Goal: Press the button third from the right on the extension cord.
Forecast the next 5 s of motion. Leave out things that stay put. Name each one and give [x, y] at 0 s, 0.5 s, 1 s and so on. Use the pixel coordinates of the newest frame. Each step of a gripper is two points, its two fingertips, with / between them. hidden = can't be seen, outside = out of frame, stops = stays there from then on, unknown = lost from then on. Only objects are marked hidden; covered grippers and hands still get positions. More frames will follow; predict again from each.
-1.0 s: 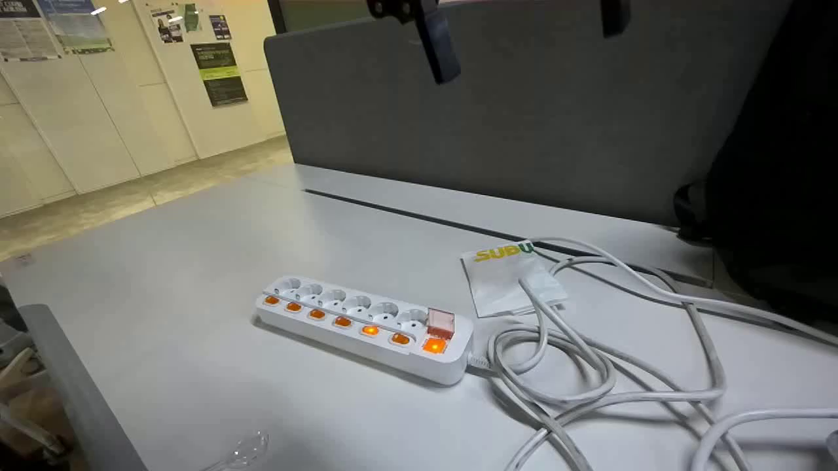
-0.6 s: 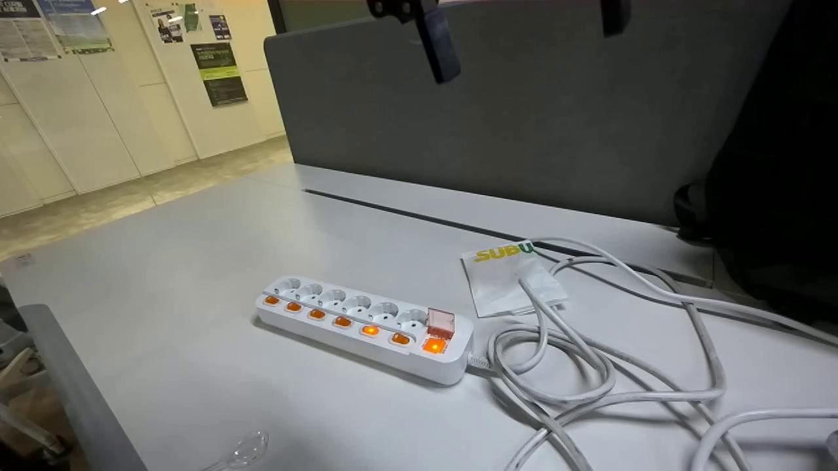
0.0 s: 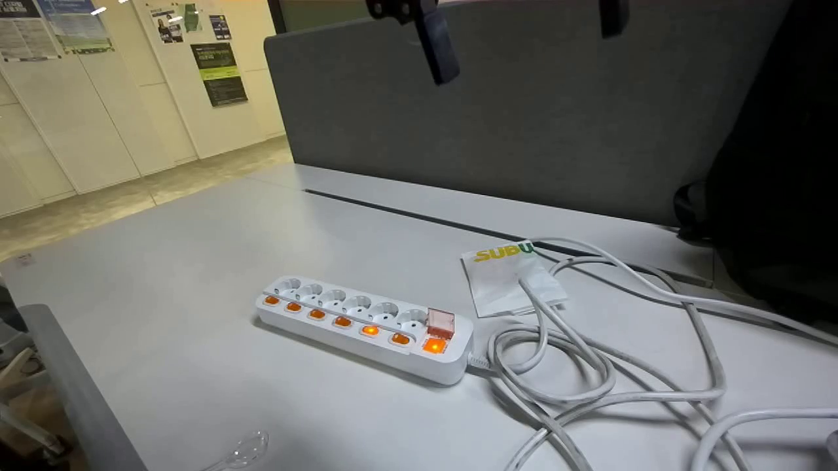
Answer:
black robot gripper: [448, 81]/[611, 35] [391, 142]/[498, 126] [356, 228]/[398, 230] [369, 284]/[378, 286] [367, 310]/[375, 311] [360, 313]/[368, 314] [342, 326]/[348, 327] [358, 326]/[366, 327] [365, 332]/[373, 332] [366, 337]/[373, 337] [367, 339]/[375, 340]

